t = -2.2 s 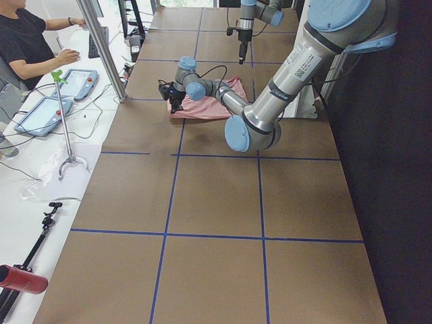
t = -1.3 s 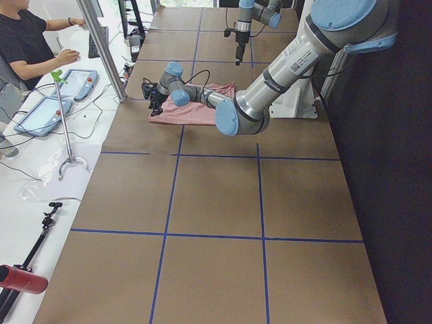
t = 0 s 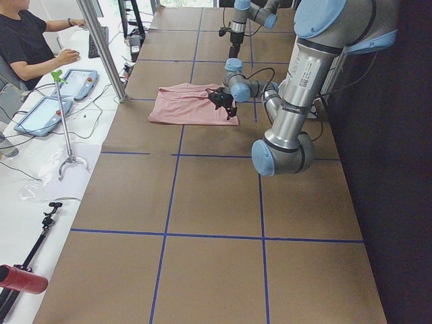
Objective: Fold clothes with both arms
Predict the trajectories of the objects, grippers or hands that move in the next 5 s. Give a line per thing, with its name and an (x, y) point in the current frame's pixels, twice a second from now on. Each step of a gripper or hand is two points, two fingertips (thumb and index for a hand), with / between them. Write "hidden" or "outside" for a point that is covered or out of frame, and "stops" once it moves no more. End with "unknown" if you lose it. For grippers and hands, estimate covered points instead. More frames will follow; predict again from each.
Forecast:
robot's left gripper: (225, 119)/(215, 110) (238, 122)/(227, 114) (241, 126)/(231, 118) (240, 126)/(233, 121) (240, 120)/(236, 118) (238, 118)/(238, 118) stops
robot's right gripper: (231, 66)/(235, 61) (231, 65)/(234, 61) (231, 65)/(234, 61) (230, 65)/(234, 61) (230, 65)/(234, 61) (230, 66)/(234, 61) (222, 80)/(229, 74) (226, 90)/(233, 83) (228, 96)/(235, 88) stops

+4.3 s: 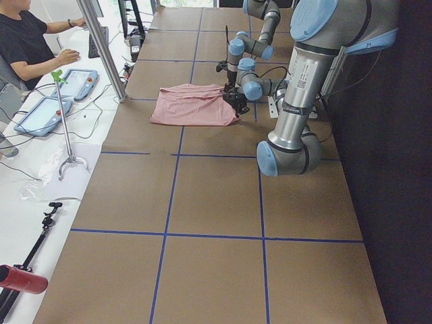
pink cloth garment: (196, 106) (196, 106) (196, 106) (198, 105) (203, 104) (207, 103) (206, 103) (200, 104) (195, 104) (191, 104) (189, 102)
robot's left gripper: (237, 117)/(237, 117) (237, 117)/(237, 117) (237, 117)/(237, 117) (237, 117)/(237, 116) (240, 113)/(240, 113) (252, 110)/(252, 110) (246, 103)/(246, 103) (218, 98)/(218, 98) (207, 99)/(207, 99) (200, 102)/(200, 102) (176, 107)/(176, 107)
robot's right gripper: (228, 97)/(235, 89) (229, 96)/(234, 90) (229, 94)/(230, 92) (229, 93)/(229, 92) (232, 88)/(233, 88) (240, 86)/(240, 85) (234, 82)/(234, 82) (215, 78)/(215, 78) (193, 80)/(194, 80) (182, 86)/(183, 86) (177, 85)/(178, 85)

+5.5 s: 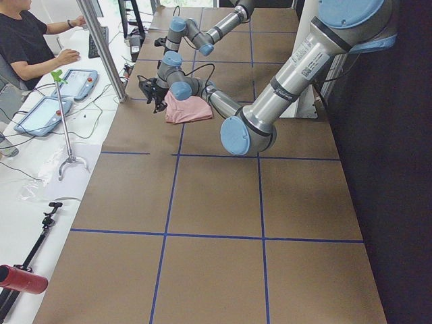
robot's left gripper: (155, 113)/(150, 105) (154, 115)/(146, 101) (141, 126)/(138, 110) (134, 154)/(139, 136) (141, 197)/(153, 178) (154, 217)/(165, 196) (165, 227)/(174, 205) (171, 232)/(179, 209) (178, 241)/(188, 218) (182, 242)/(192, 219) (184, 243)/(192, 220)
robot's right gripper: (162, 77)/(170, 75) (159, 70)/(167, 66) (162, 39)/(167, 32) (184, 15)/(184, 8) (207, 4)/outside (216, 2)/outside (218, 2)/outside (218, 3)/outside (216, 4)/outside (215, 6)/(215, 0) (216, 8)/(216, 3)

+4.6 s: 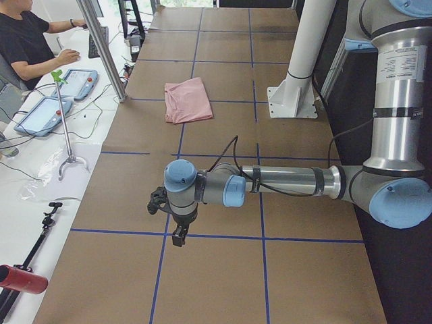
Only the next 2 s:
human hand on the right: (84, 27)/(88, 25) (83, 26)/(88, 23) (80, 26)/(85, 23) (74, 28)/(78, 25) (68, 31)/(71, 27)

